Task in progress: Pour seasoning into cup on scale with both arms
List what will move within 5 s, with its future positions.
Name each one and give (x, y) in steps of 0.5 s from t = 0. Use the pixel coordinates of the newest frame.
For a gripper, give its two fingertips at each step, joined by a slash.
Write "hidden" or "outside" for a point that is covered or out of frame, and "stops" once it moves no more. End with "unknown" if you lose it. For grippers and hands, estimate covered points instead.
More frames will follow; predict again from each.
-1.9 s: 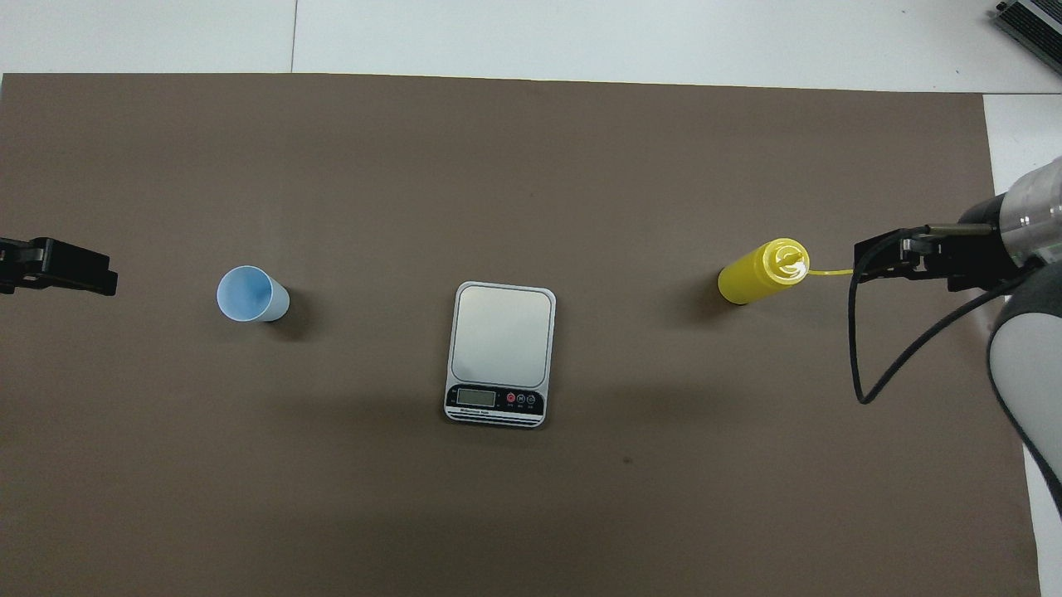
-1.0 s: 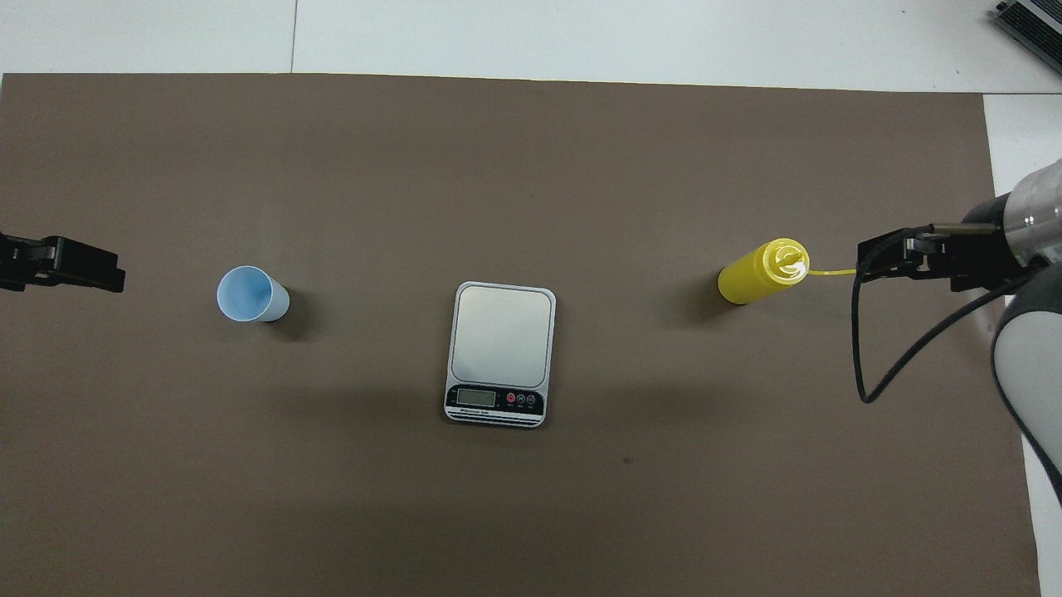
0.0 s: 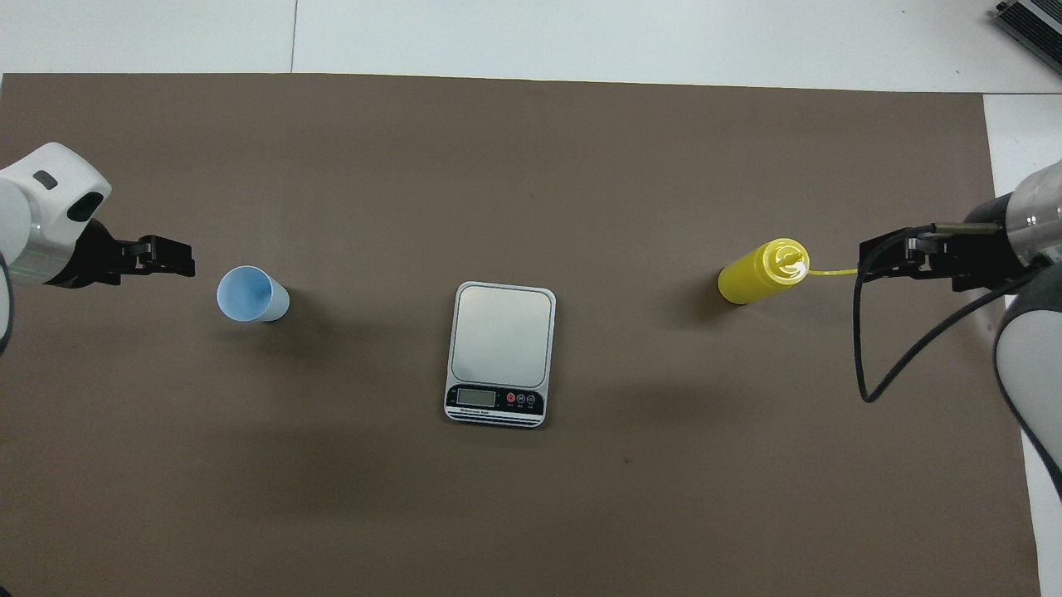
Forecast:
light blue cup: (252, 295) (252, 295) (252, 295) (254, 292) (246, 277) (357, 275) (441, 308) (483, 325) (503, 327) stops
robot's left gripper: (206, 273)/(140, 283) (241, 283)/(179, 296) (245, 291)/(205, 301) (229, 294)/(227, 294) (226, 273)/(224, 273) (324, 275)/(321, 275) (442, 324)/(439, 324) (472, 330)/(469, 331) (480, 320)/(478, 320) (483, 320)/(478, 320) (493, 319)/(468, 320)

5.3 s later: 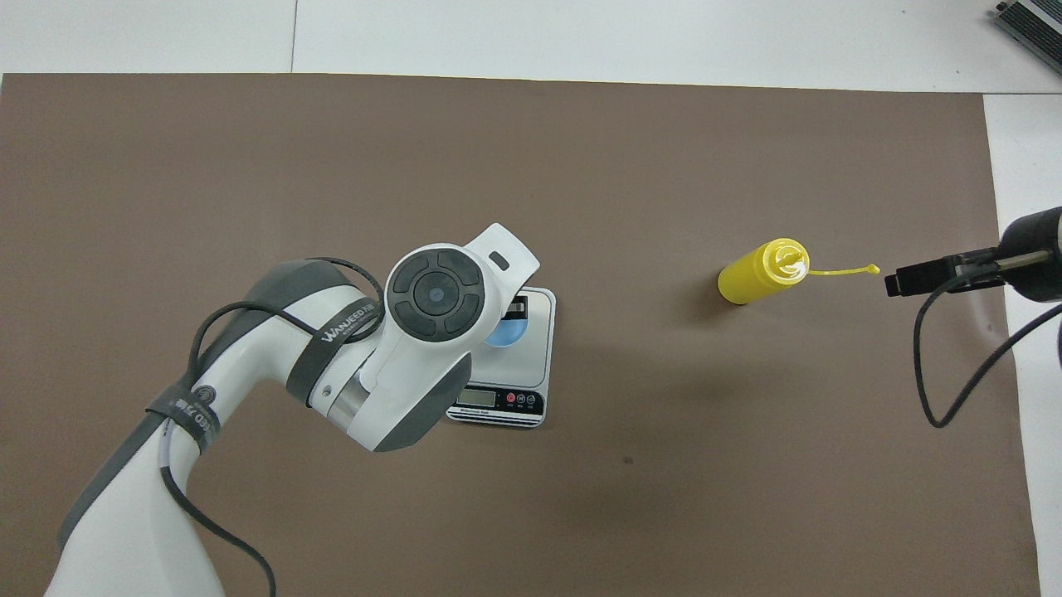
yellow squeeze bottle: (762, 272) (762, 272) (762, 272) (762, 272) (762, 272) (762, 272) (762, 272) (762, 270) (730, 257) (672, 244) (636, 247)
robot's left gripper: (500, 309)/(443, 310) (414, 261)/(338, 267) (266, 265)/(180, 260) (184, 269)/(94, 259) (165, 263)/(76, 261) (129, 263)/(34, 262) (137, 266)/(42, 264) (139, 271)/(45, 269) (129, 269)/(34, 269) (92, 268)/outside (125, 271)/(30, 271)
robot's right gripper: (963, 275)/(891, 283) (966, 267)/(913, 294) (933, 287)/(903, 329) (880, 286)/(864, 334) (846, 286)/(833, 335) (805, 272)/(791, 320) (779, 252)/(762, 301) (756, 245)/(738, 294) (706, 238)/(692, 269) (644, 236)/(630, 264) (621, 240)/(610, 271)

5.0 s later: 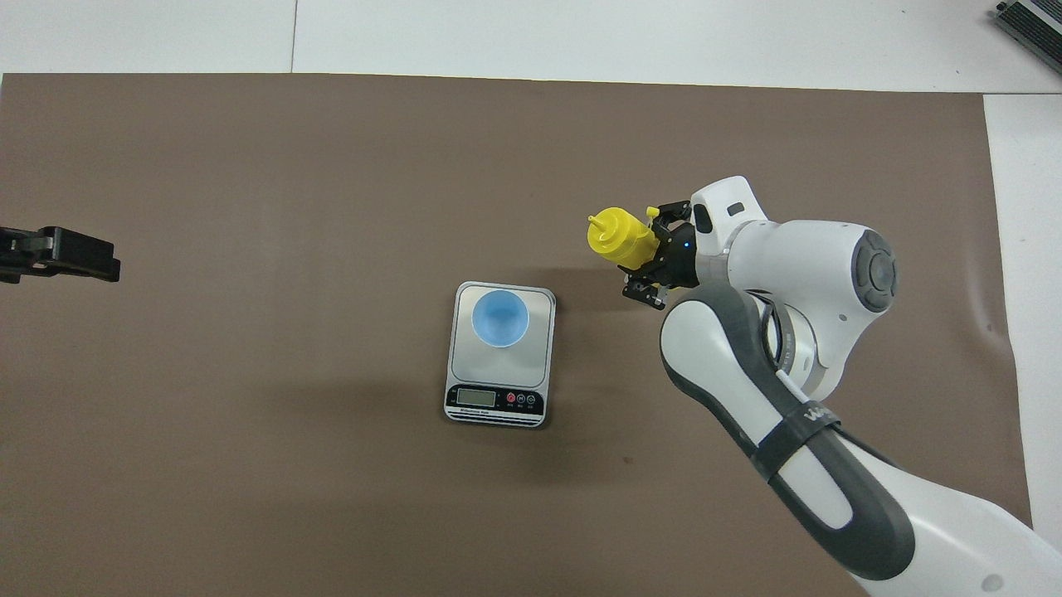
yellow squeeze bottle: (636, 247) (626, 257) (617, 262) (610, 240) (590, 251) (579, 272) (586, 274) (627, 275) (682, 274) (710, 259) (765, 237)
robot's right gripper: (621, 240)/(610, 271) (627, 240)/(622, 274) (621, 222)/(625, 258) (603, 214)/(612, 248) (580, 238)/(595, 266) (583, 235)/(601, 261) (589, 232)/(605, 259) (638, 240)/(640, 274) (692, 250)/(680, 286) (752, 227)/(736, 261) (750, 219)/(736, 249)

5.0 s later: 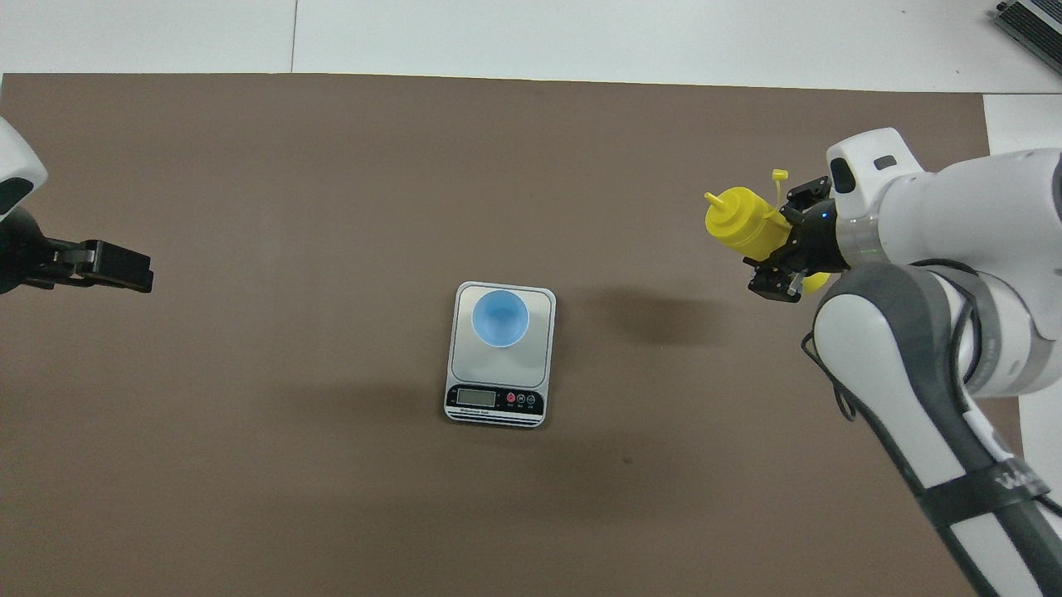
yellow squeeze bottle: (765, 237) (754, 230) (751, 248) (756, 258) (760, 266) stops
robot's right gripper: (750, 219)/(736, 249) (736, 226)/(722, 253) (738, 235)/(726, 261) (748, 234)/(729, 273) (756, 245)/(737, 293) (808, 260)/(795, 315) (859, 243)/(841, 303) (874, 246)/(846, 305) (858, 221)/(807, 276) (910, 214)/(832, 246) (915, 253)/(827, 251)

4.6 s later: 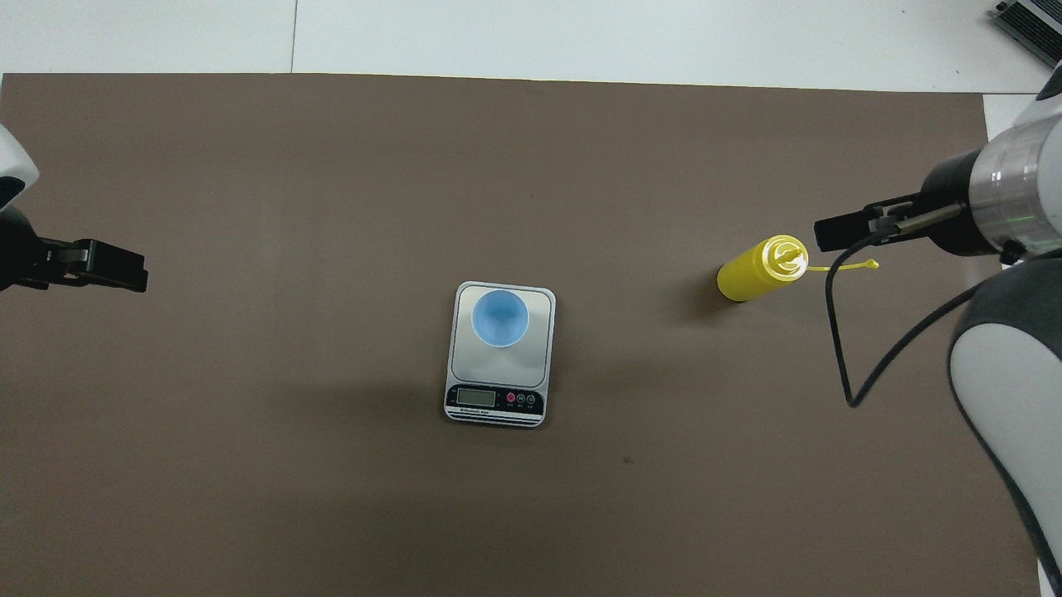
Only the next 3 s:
robot's right gripper: (912, 214)/(828, 232) (925, 261)/(837, 256) (925, 272)/(838, 266) (917, 287)/(832, 280) (919, 287)/(833, 279) (927, 287)/(840, 278) (940, 286)/(854, 276)

